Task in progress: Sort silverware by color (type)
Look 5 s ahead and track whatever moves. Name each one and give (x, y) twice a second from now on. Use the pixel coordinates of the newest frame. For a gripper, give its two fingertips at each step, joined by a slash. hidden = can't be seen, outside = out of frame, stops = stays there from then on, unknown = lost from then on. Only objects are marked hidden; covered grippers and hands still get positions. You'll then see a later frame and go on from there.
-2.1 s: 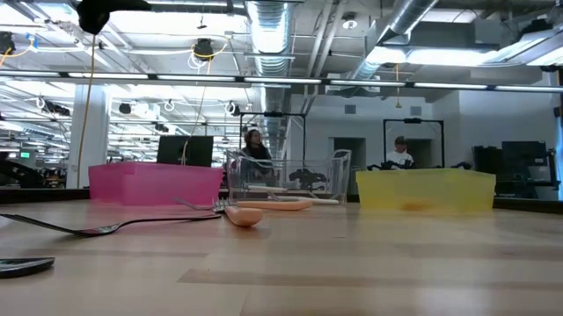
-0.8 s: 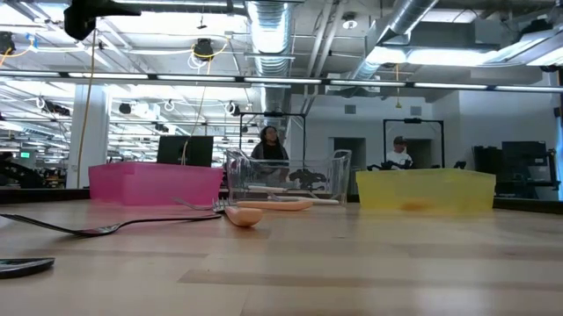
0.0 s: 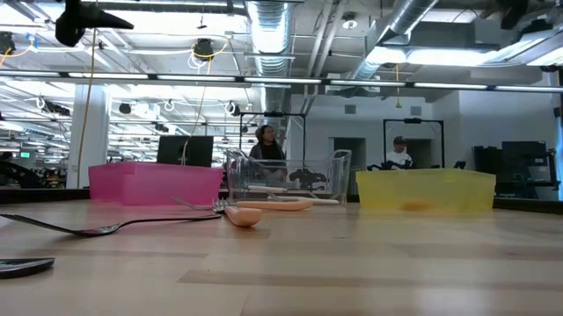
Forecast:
robot's left gripper: (135, 27)/(141, 3) (135, 60)/(144, 37) (144, 55)/(150, 31) (144, 55)/(151, 31) (143, 57)/(150, 33) (142, 59)/(148, 35) (141, 60)/(147, 36) (141, 59)/(145, 33) stops
robot's right gripper: outside outside outside/(458, 19) (463, 3)/(453, 28) (457, 8)/(447, 34) (456, 10)/(446, 36) outside/(433, 18) outside (262, 15)/(273, 40) (246, 126)/(265, 131) (244, 155)/(275, 162)

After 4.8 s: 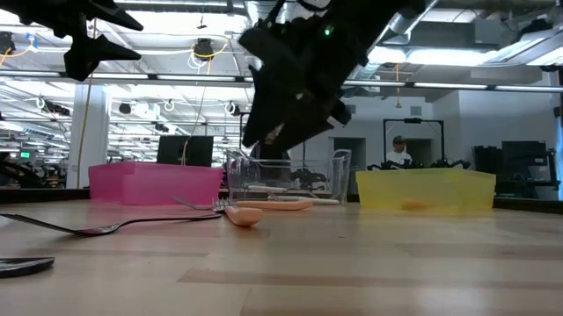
peach-handled fork: (238, 213) (238, 213) (238, 213) (238, 213) (238, 213) (238, 213) (238, 213) (243, 213) (263, 212) (273, 200) (287, 136)
robot's right gripper: (245, 147)/(273, 155) (236, 182)/(270, 186) (227, 166)/(263, 171) (225, 161)/(262, 168) (207, 164)/(246, 176) (226, 169)/(265, 176) (214, 188)/(257, 193) (228, 234)/(271, 234) (273, 243)/(286, 243) (280, 218)/(292, 218) (271, 129)/(280, 132)

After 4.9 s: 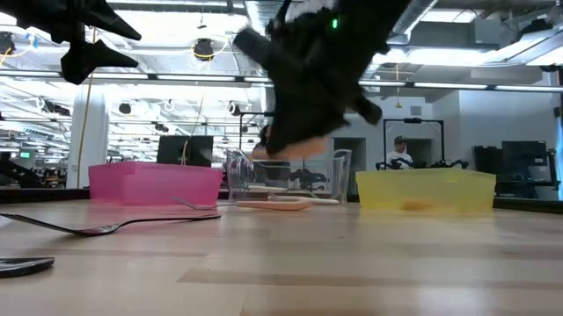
peach-handled fork: (281, 151) (310, 78) (374, 79) (408, 101) (417, 124) (422, 149) (427, 174) (429, 193) (426, 202) stops
robot's left gripper: (138, 64)/(141, 41) (138, 65)/(142, 42) (138, 67)/(144, 45) (138, 67)/(144, 46) (138, 67)/(144, 46) (138, 68)/(145, 46) (138, 68)/(145, 46) (138, 68)/(145, 46) (138, 68)/(145, 47) (138, 68)/(145, 46) (125, 28)/outside
robot's right gripper: (273, 152)/(283, 154) (307, 78)/(315, 81) (374, 76)/(382, 77) (404, 101)/(413, 100) (418, 128)/(426, 130) (426, 164)/(434, 165) (426, 180)/(435, 182) (421, 177)/(429, 179) (420, 180)/(431, 183) (414, 175)/(432, 180) (385, 102)/(400, 111)

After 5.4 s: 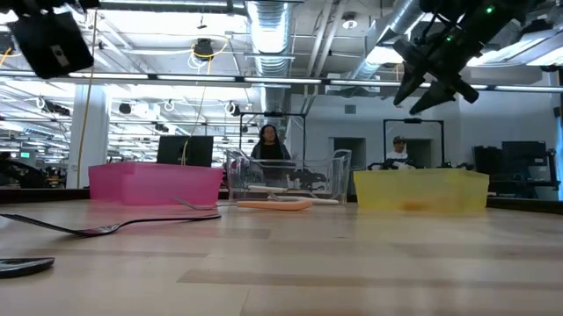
robot's left gripper: (44, 14)/outside outside outside outside outside outside outside outside outside outside outside
robot's right gripper: (393, 104)/(409, 113) (393, 104)/(409, 113) (393, 103)/(409, 113) (393, 103)/(409, 113) (393, 103)/(409, 113) (391, 101)/(407, 112) (379, 83)/(393, 97) (368, 59)/(380, 77) (358, 17)/(365, 40) outside/(350, 20) outside/(314, 23)

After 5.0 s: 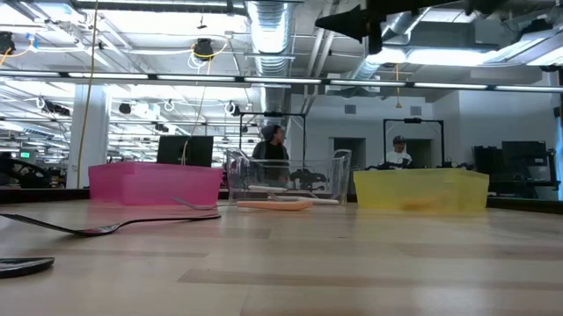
black fork: hidden hidden hidden hidden hidden hidden hidden (186, 2) (192, 2) (214, 9) (235, 18)
robot's left gripper: outside outside outside outside outside outside outside outside (212, 35)/(202, 3) (183, 19)/outside (169, 9)/outside
robot's right gripper: outside/(314, 23) outside outside outside outside outside outside outside outside outside (243, 0)/(243, 0)

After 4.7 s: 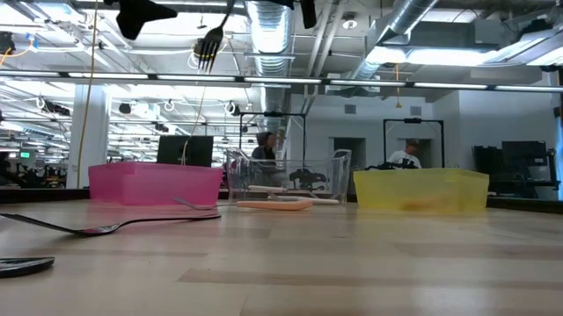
black fork: (227, 14) (216, 27) (180, 64) (158, 117) (152, 140) (155, 146) hidden hidden hidden hidden hidden
robot's left gripper: (176, 13)/outside (166, 7)/outside (165, 7)/outside (158, 7)/outside (155, 10)/outside (155, 10)/outside (155, 9)/outside (155, 8)/outside (159, 4)/outside outside outside
robot's right gripper: outside (232, 8)/(232, 8) (177, 36)/(177, 36) (153, 100)/(153, 100) (148, 120)/(148, 120) (152, 127)/(153, 126) (154, 136)/(164, 130) (159, 113)/(172, 110) (158, 91)/(172, 90) (188, 20)/(199, 22) outside

